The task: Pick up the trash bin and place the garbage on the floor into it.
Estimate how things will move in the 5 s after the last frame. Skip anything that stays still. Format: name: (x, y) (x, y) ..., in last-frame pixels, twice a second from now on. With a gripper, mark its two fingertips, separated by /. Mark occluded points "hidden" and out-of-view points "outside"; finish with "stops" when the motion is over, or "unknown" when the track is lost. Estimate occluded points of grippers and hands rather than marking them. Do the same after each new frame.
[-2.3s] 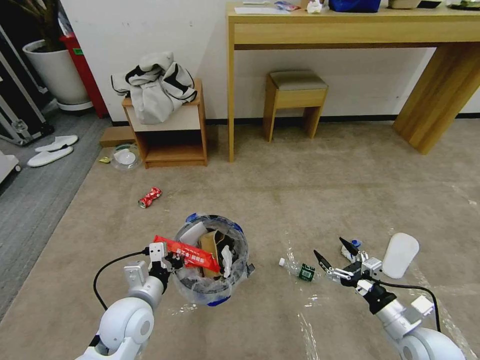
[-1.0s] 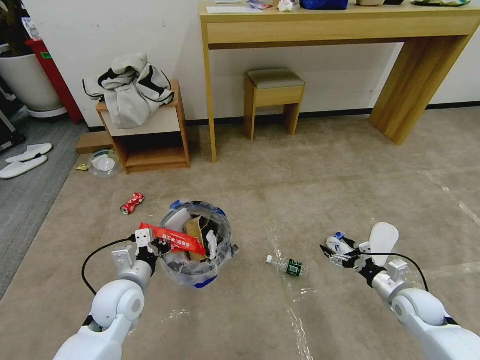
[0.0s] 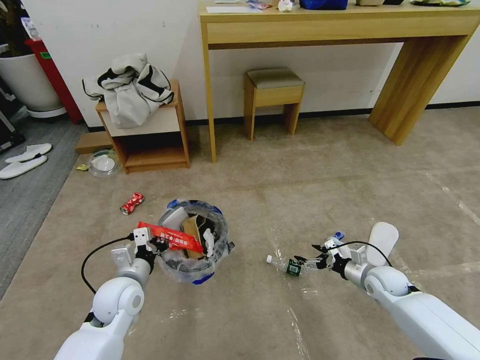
trash bin with plastic liner: (193, 241) (196, 243) (198, 245) (200, 246) (201, 247) (202, 249) stops
clear plastic bottle with green label: (288, 266) (288, 266) (288, 266) (288, 266) (288, 266) (287, 265) (287, 264) (284, 256) stops
robot's left gripper: (164, 229)/(164, 229) (167, 231)/(168, 231) (171, 232)/(172, 232) (172, 234)/(172, 234) (172, 235)/(173, 234) stops
robot's right gripper: (314, 246)/(296, 256) (319, 252)/(301, 262) (320, 250)/(303, 260) (313, 254)/(296, 265) (308, 258)/(291, 269) (307, 264)/(290, 274) (305, 264)/(292, 272) (302, 266)/(301, 267) (301, 266)/(301, 266) (311, 264)/(303, 268) (321, 262)/(303, 274)

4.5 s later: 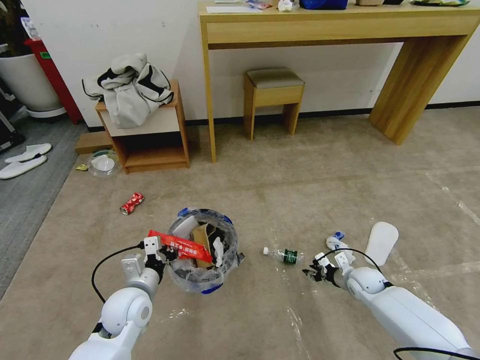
robot's right gripper: (311, 264)/(303, 268) (321, 262)/(303, 274) (312, 240)/(297, 257) (307, 245)/(294, 260) (303, 239)/(291, 253) (298, 236)/(285, 250) (290, 234)/(278, 250) (289, 237)/(280, 255) (290, 239)/(282, 257) (292, 246)/(283, 265) (294, 251)/(284, 269)

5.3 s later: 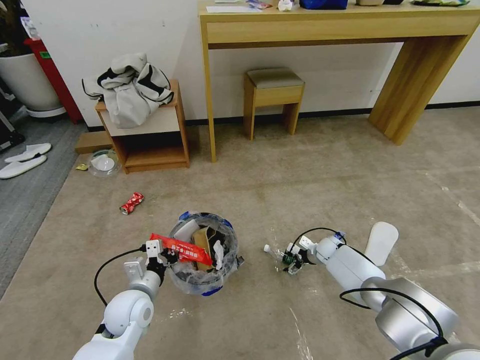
trash bin with plastic liner: (203, 254) (203, 255) (203, 255) (204, 254) (205, 255) (206, 256) (206, 256) (208, 258) (214, 260) (223, 262) (230, 265)
clear plastic bottle with green label: (283, 256) (282, 256) (281, 256) (282, 256) (286, 255) (292, 249) (298, 243) (300, 225) (300, 197) (288, 179) (263, 178)
robot's left gripper: (175, 240)/(175, 240) (175, 242)/(175, 242) (175, 242)/(175, 242) (177, 240)/(177, 240) (177, 240)/(177, 240) (177, 243)/(178, 243) (178, 242)/(178, 242) (179, 242)/(179, 242) (186, 243)/(186, 243) (196, 244)/(196, 244) (203, 247)/(203, 247)
robot's right gripper: (295, 250)/(286, 269) (295, 250)/(286, 265) (294, 249)/(285, 265) (295, 250)/(285, 266) (294, 252)/(287, 264) (301, 254)/(298, 259) (306, 247)/(303, 251) (306, 232)/(302, 237) (305, 203)/(300, 207) (287, 180)/(281, 185) (258, 182)/(252, 186)

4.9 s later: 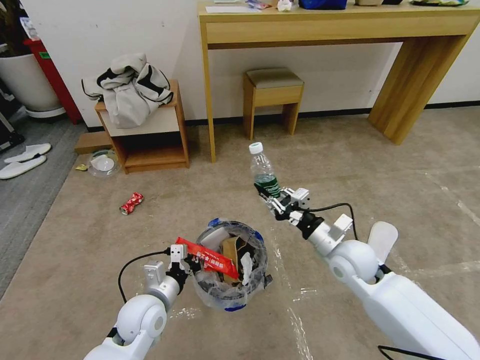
clear plastic bottle with green label: (265, 175) (258, 190) (250, 205) (243, 220) (242, 223) (242, 226) (243, 237) (245, 246) stops
robot's right gripper: (263, 181)/(258, 185) (244, 195)/(239, 200) (243, 212)/(238, 218) (243, 223)/(238, 228) (241, 229)/(235, 234) (242, 230)/(236, 235) (246, 223)/(232, 237) (252, 215)/(230, 238) (251, 213)/(229, 237) (250, 204)/(228, 229) (267, 188)/(243, 211)

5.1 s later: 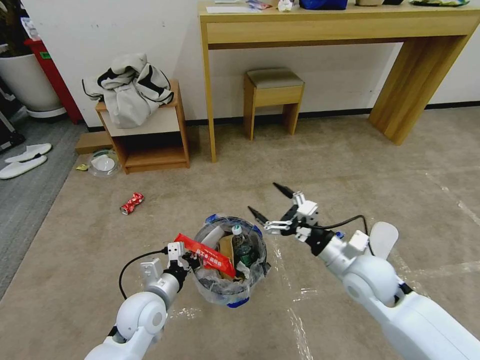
trash bin with plastic liner: (229, 261) (227, 260) (225, 257) (225, 255) (226, 257) (227, 258) (226, 255) stops
clear plastic bottle with green label: (241, 246) (240, 245) (237, 242) (237, 240) (238, 242) (239, 243) (238, 240) stops
robot's left gripper: (201, 245)/(202, 245) (199, 244)/(199, 244) (196, 243)/(196, 243) (196, 238)/(197, 238) (197, 239)/(198, 239) (198, 241)/(198, 241) (195, 239)/(196, 239) stops
robot's right gripper: (277, 184)/(252, 207) (317, 182)/(288, 200) (343, 193)/(311, 208) (359, 205)/(324, 215) (369, 209)/(333, 219) (374, 211)/(337, 221) (370, 214)/(333, 224) (369, 215)/(333, 225) (368, 217)/(332, 227) stops

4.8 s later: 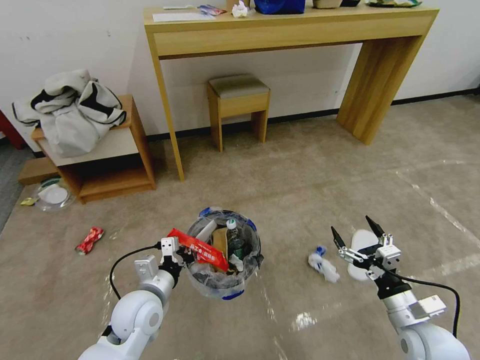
trash bin with plastic liner: (223, 254) (223, 254) (219, 250) (214, 246) (212, 244) (212, 244) (211, 247) stops
clear plastic bottle with green label: (235, 238) (235, 239) (230, 236) (226, 232) (224, 230) (224, 230) (223, 233) (224, 234) stops
robot's left gripper: (194, 239)/(194, 238) (194, 239)/(194, 239) (188, 237)/(188, 237) (185, 232)/(185, 232) (182, 231)/(183, 231) (182, 231)/(183, 231) (183, 233)/(183, 233) (183, 234)/(184, 234) stops
robot's right gripper: (369, 219)/(334, 229) (368, 220)/(333, 230) (367, 214)/(335, 223) (353, 214)/(326, 224) (353, 234)/(329, 242) (353, 249)/(329, 257) (349, 259)/(327, 269) (364, 265)/(342, 274) (363, 273)/(341, 276) (353, 277)/(332, 280) (348, 282)/(328, 287)

